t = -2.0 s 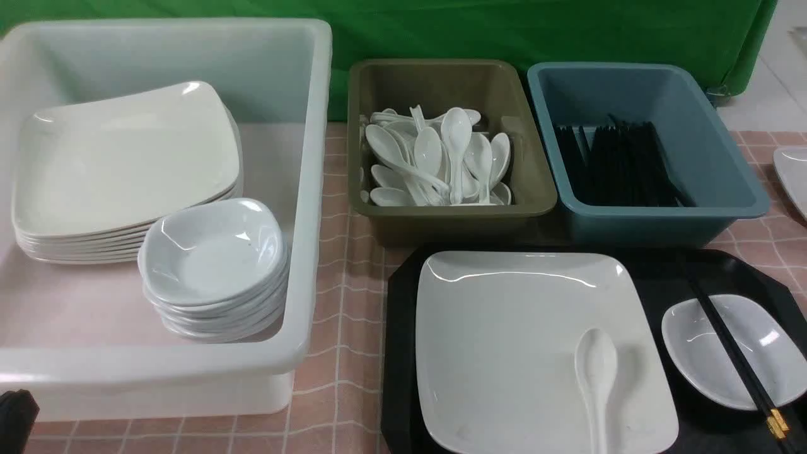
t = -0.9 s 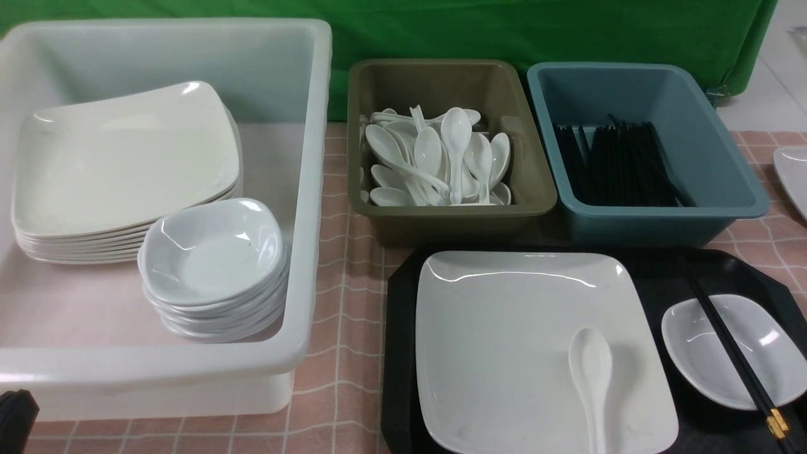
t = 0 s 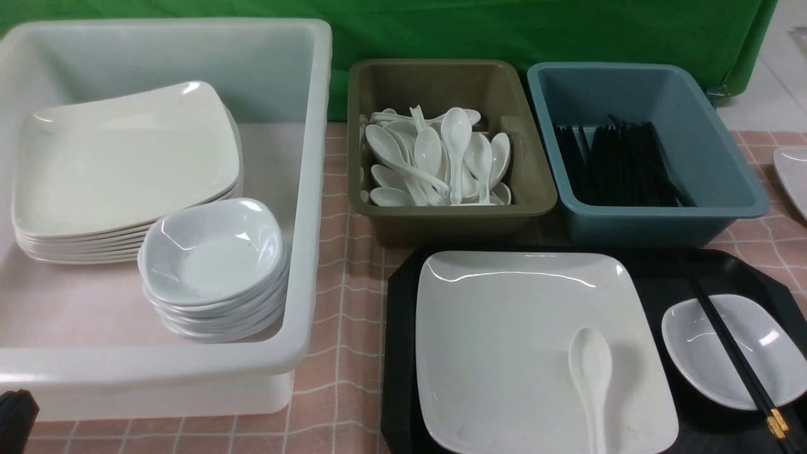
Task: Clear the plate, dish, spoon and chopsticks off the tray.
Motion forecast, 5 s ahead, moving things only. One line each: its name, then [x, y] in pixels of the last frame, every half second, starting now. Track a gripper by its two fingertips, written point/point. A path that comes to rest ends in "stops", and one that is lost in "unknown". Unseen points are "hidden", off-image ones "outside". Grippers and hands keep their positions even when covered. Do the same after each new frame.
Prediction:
black chopsticks with gold bands: [734, 352] [734, 352] [734, 352] [734, 352] [736, 352] [749, 353] [771, 281] [756, 173] [689, 172] [632, 170] [617, 168]
robot's right gripper: outside outside outside [769, 346]/outside [728, 372]/[770, 362] [745, 383]/[760, 378] [781, 375]/[799, 372] [757, 118]/[776, 117] [660, 99]/[680, 99] [688, 128]/[707, 129] outside

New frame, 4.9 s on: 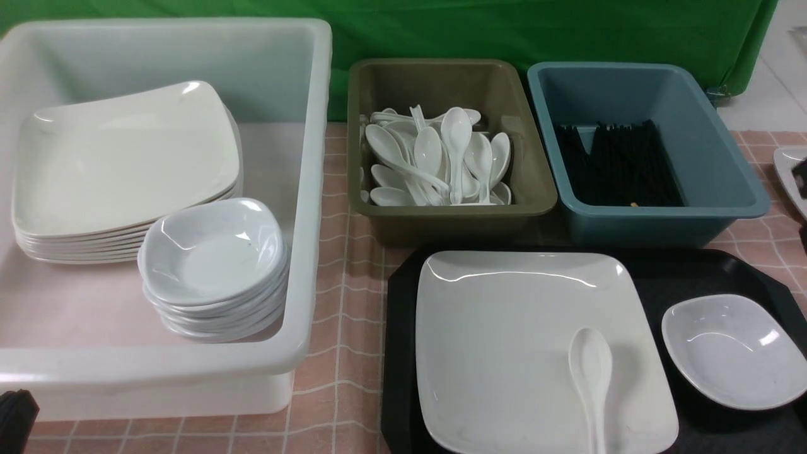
white soup spoon: [593, 388] [593, 388] [593, 388] [593, 388] [593, 388] [593, 388] [593, 388] [593, 388] [593, 388] [612, 397] [626, 358]
robot's left gripper: [19, 398]/[20, 398] [19, 398]/[20, 398] [19, 398]/[20, 398] [30, 384]/[31, 384] outside [137, 320]/[138, 320] [418, 330]/[420, 330] [550, 399]/[575, 407] [573, 437]/[622, 450] [602, 432]/[641, 442] [621, 413]/[626, 415]

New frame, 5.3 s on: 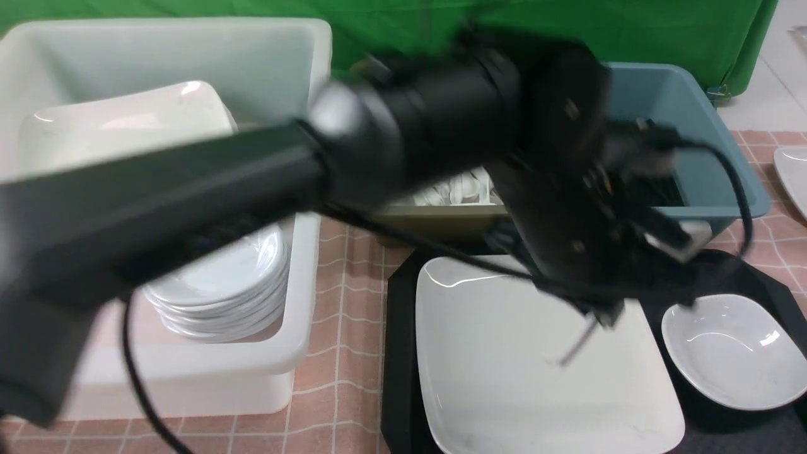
white soup spoon: [625, 290] [529, 172] [432, 53] [432, 124] [430, 154] stops
robot's left gripper: [605, 308]/[610, 310] [428, 122]/[432, 122] [429, 74]/[435, 72] [420, 92]/[453, 80] outside [421, 162]/[422, 162] [378, 436]/[379, 436] [401, 371]/[406, 372] [391, 348]/[423, 352] outside outside

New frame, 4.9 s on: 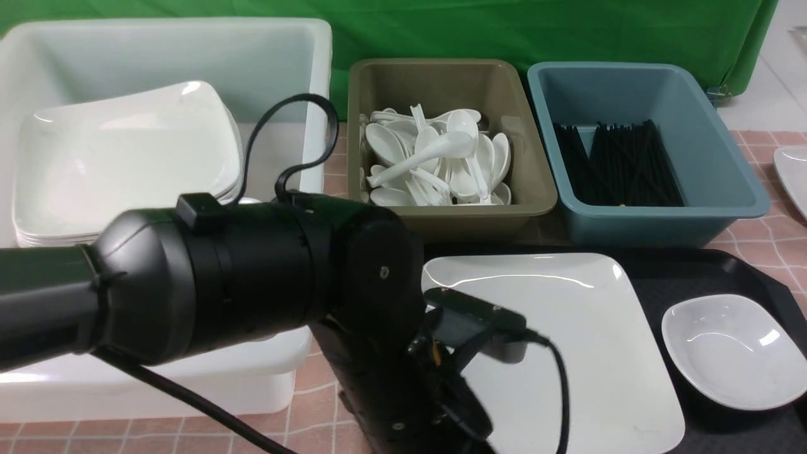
small white dish: [735, 352] [735, 352] [735, 352] [736, 352] [749, 348] [670, 287] [402, 194] [217, 239] [209, 247] stops
robot's left gripper: outside [490, 452]/[490, 452] [482, 394]/[482, 394] [417, 284]/[418, 284] [418, 290]/[418, 290] [352, 103]/[353, 103] outside outside outside outside [336, 384]/[343, 384]
robot's right gripper: outside outside outside [703, 396]/[734, 366] [711, 395]/[723, 380] [720, 315]/[728, 309] [316, 206]/[321, 195] [207, 252]/[209, 242] [214, 250]/[230, 178] [548, 101]/[551, 97] outside

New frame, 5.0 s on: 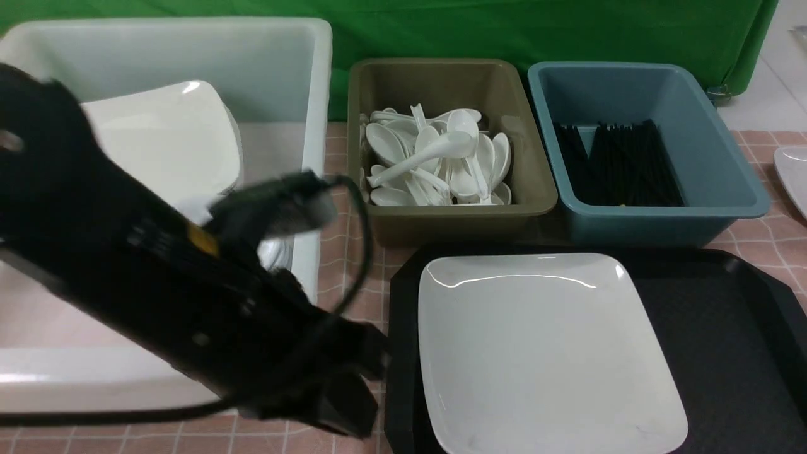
large white square plate: [547, 358] [547, 358] [559, 353] [572, 348] [584, 343] [608, 353] [641, 294] [362, 115] [100, 93] [82, 101] [115, 129]
robot's left gripper: [350, 404]/[359, 404] outside outside/[496, 449] [461, 417]/[511, 404] [486, 419]/[528, 396] [504, 412]/[514, 408] [523, 301]/[526, 300] [181, 61]/[183, 58] outside outside [31, 177]/[34, 172]

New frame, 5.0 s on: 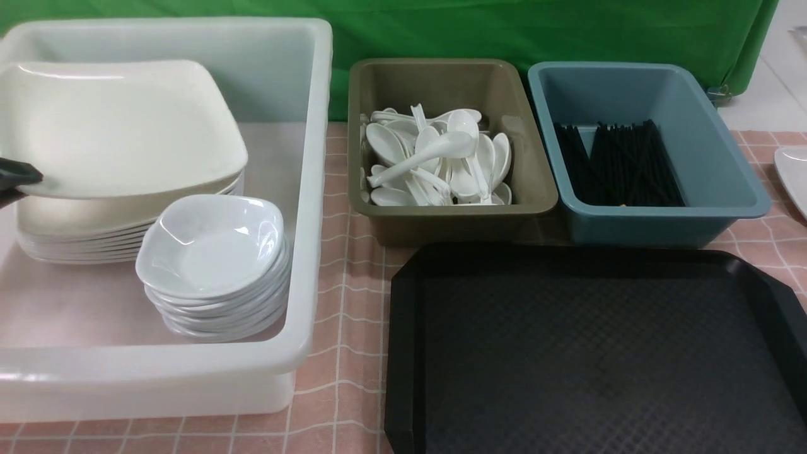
large white square plate: [115, 129] [129, 153] stops
robot's left gripper: [31, 177]/[34, 172] [10, 182]/[30, 154] [80, 118]/[85, 114] [243, 146]/[243, 146] [239, 146]/[239, 146] [237, 188]/[238, 188] [224, 198]/[225, 198] [215, 190]/[216, 190] [216, 174]/[216, 174] [183, 145]/[183, 145] [178, 251]/[179, 251]

